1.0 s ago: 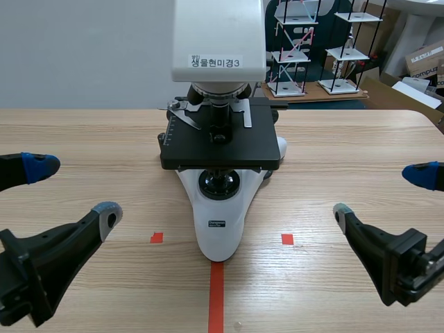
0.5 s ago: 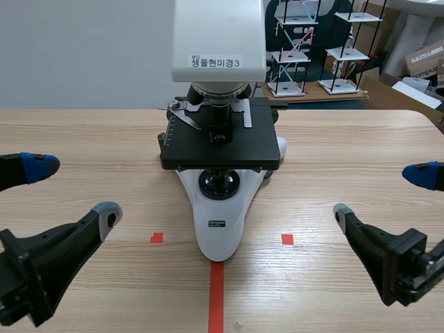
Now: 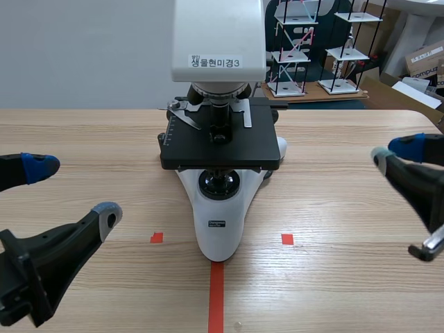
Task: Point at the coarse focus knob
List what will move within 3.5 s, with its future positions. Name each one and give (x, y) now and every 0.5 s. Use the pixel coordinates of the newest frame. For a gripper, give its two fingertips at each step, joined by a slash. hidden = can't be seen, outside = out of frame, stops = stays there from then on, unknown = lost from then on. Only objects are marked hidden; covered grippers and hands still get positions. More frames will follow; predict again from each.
robot's right gripper: (388, 156)/(404, 145) (407, 20)/(408, 20) (367, 2)/(367, 2) (316, 36)/(316, 35) (305, 44)/(305, 43) stops

